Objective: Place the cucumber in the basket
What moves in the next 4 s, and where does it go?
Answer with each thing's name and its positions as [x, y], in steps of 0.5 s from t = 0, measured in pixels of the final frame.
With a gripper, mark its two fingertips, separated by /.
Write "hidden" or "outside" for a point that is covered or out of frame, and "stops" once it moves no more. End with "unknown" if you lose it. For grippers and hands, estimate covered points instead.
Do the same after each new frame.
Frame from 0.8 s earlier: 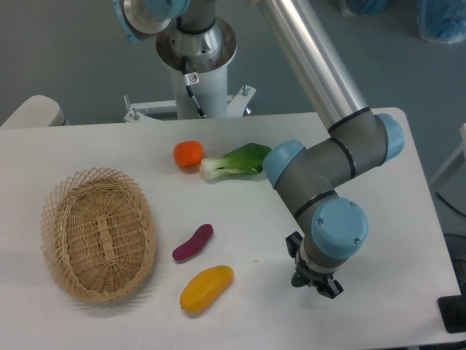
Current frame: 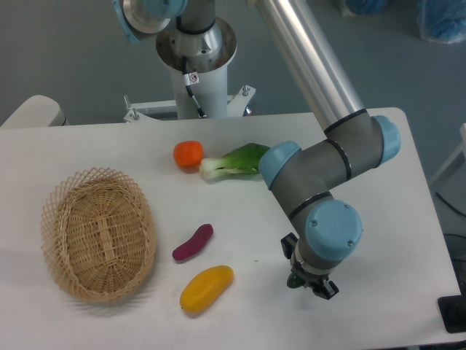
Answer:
dark green cucumber: [312, 252] [272, 251] [192, 237] [126, 223] [115, 232] stops
gripper: [305, 281]/[298, 272] [274, 281]/[266, 272] [175, 261]/[167, 252] [106, 243]/[97, 235] [109, 251]/[81, 227] [115, 255]/[85, 230] [177, 270]/[147, 242] [244, 280]/[215, 248] [284, 294]/[256, 260]

